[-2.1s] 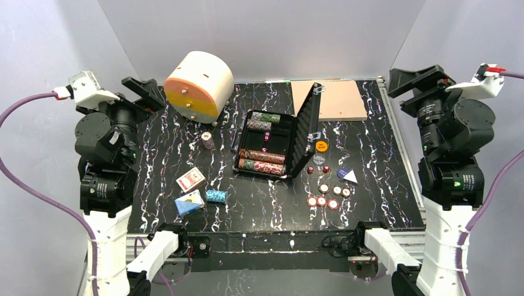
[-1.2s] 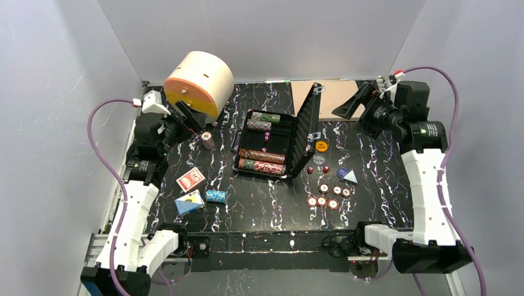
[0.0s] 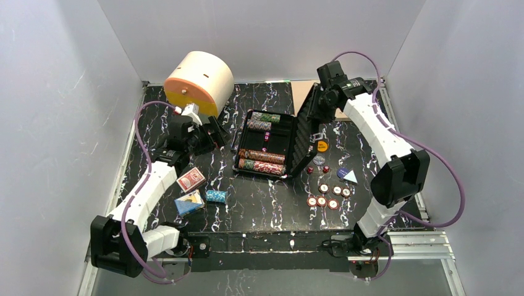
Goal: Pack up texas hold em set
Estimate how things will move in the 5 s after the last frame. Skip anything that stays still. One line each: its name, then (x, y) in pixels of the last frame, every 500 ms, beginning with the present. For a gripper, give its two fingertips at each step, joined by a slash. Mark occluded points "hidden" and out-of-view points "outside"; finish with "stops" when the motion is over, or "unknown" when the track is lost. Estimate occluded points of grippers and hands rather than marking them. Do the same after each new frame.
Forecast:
robot's left gripper: (215, 144)/(232, 136) (220, 143)/(237, 136) (237, 117)/(256, 114) (250, 108)/(268, 108) (252, 109)/(269, 110) (250, 111)/(268, 110) (248, 112)/(263, 111) (249, 116)/(265, 113) (245, 112)/(264, 110) (246, 99)/(267, 97) (248, 108)/(262, 105)
robot's right gripper: (308, 119)/(316, 121) (303, 112)/(312, 112) (300, 100)/(319, 99) (311, 109)/(333, 109) (304, 153)/(323, 156) (303, 147)/(320, 149) (308, 134)/(321, 136) (314, 131)/(327, 132) (307, 132)/(328, 135) (308, 133)/(316, 132) (311, 130)/(319, 129)

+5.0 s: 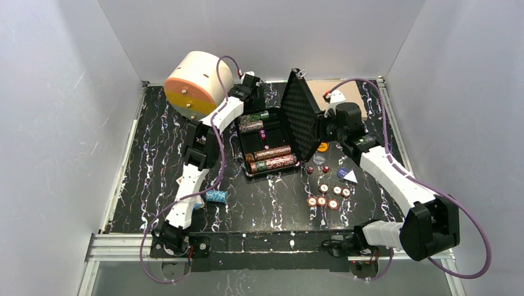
black poker case: (282, 131) (283, 134) (285, 138) (287, 150) (288, 146) (286, 137) stops
robot's left gripper: (248, 109)/(261, 106) (253, 111)/(255, 110) (253, 119)/(254, 119) (251, 135)/(252, 134) (246, 138)/(248, 137) (239, 142)/(241, 141) (234, 140)/(241, 138) (230, 136)/(246, 132) stops
robot's right gripper: (311, 130)/(319, 129) (310, 131)/(325, 127) (313, 137)/(331, 136) (325, 151)/(334, 152) (326, 135)/(335, 134) (318, 120)/(330, 117) (317, 122)/(340, 122) (321, 159)/(333, 164) (315, 170)/(322, 177) (315, 165)/(321, 172) (314, 164)/(316, 165)

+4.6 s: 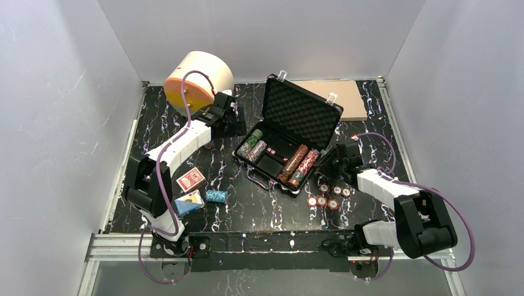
black poker case: (289, 135) (287, 133) (282, 131) stops
purple chip stack: (208, 141) (208, 141) (208, 141) (208, 141) (208, 141) (208, 141) (208, 141) (228, 134) (245, 122) stops
robot's left gripper: (227, 135)/(244, 131) (226, 135)/(243, 131) (224, 134)/(241, 131) (200, 126)/(222, 119) (193, 144)/(212, 137) (205, 141)/(215, 137) (205, 139)/(213, 137) (224, 129)/(231, 129) (243, 129)/(248, 130) (248, 131)/(251, 132) (249, 129)/(253, 129)
robot's right gripper: (315, 164)/(320, 169) (312, 161)/(314, 163) (308, 152)/(312, 155) (319, 128)/(334, 133) (313, 131)/(328, 136) (313, 131)/(328, 137) (309, 132)/(324, 136) (268, 145)/(283, 143) (247, 133)/(259, 126) (244, 140)/(252, 131) (245, 142)/(250, 135)

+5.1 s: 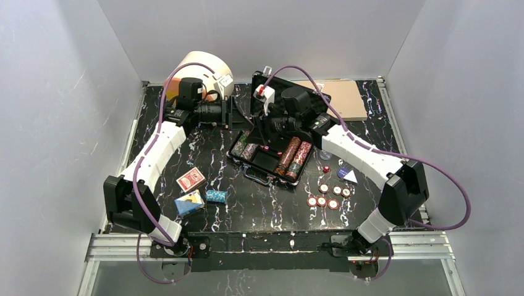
purple chip stack: (248, 122) (249, 122) (254, 121) (268, 119) (277, 120) (282, 121) (279, 122) (276, 122) (274, 119) hidden hidden
robot's left gripper: (250, 127)/(253, 127) (252, 113)/(256, 110) (246, 113)/(252, 109) (229, 119)/(236, 116) (253, 115)/(255, 115) (255, 120)/(257, 120) (251, 129)/(253, 129) (249, 129)/(251, 129) (247, 123)/(249, 123) (226, 122)/(230, 122) (219, 129)/(223, 128)
robot's right gripper: (245, 140)/(251, 133) (247, 135)/(253, 128) (247, 135)/(254, 130) (266, 129)/(276, 129) (277, 130)/(287, 131) (278, 131)/(288, 132) (276, 132)/(286, 134) (272, 131)/(282, 133) (271, 128)/(281, 132) (257, 123)/(266, 128) (254, 131)/(264, 136)

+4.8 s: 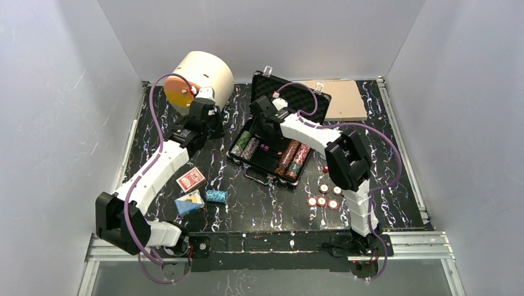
robot's left gripper: (218, 128)/(223, 127) (221, 129)/(225, 128) (221, 129)/(225, 128) (221, 129)/(225, 128) (221, 131)/(225, 130) (221, 131)/(225, 130) (221, 133)/(225, 133) (208, 122)/(217, 120) (158, 99)/(183, 84) (148, 91)/(173, 75) (148, 92)/(173, 75)
robot's right gripper: (254, 131)/(263, 136) (255, 130)/(264, 136) (253, 129)/(263, 135) (255, 126)/(268, 134) (256, 121)/(265, 125) (259, 128)/(265, 131) (259, 131)/(264, 133) (252, 118)/(266, 121) (233, 138)/(252, 129) (199, 187)/(210, 167) (212, 206)/(219, 186)

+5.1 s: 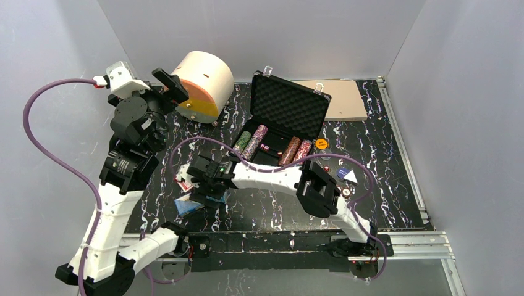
light blue chip stack: (216, 196) (216, 196) hidden hidden hidden hidden hidden hidden (252, 126) hidden hidden
robot's left gripper: (149, 90)/(174, 74) (151, 89)/(176, 73) (149, 93)/(174, 77) (153, 95)/(177, 80) (160, 102)/(183, 87) (155, 107)/(179, 92) (154, 108)/(178, 94) (154, 109)/(178, 94) (163, 107)/(188, 94) (214, 120)/(236, 118) (246, 123)/(264, 124)
robot's right gripper: (211, 205)/(218, 186) (214, 201)/(218, 191) (212, 180)/(219, 172) (240, 119)/(252, 121) (246, 115)/(256, 120) (248, 119)/(258, 123) (250, 117)/(260, 122) (248, 120)/(260, 126) (250, 114)/(267, 123) (290, 108)/(310, 117) (309, 122)/(330, 132)

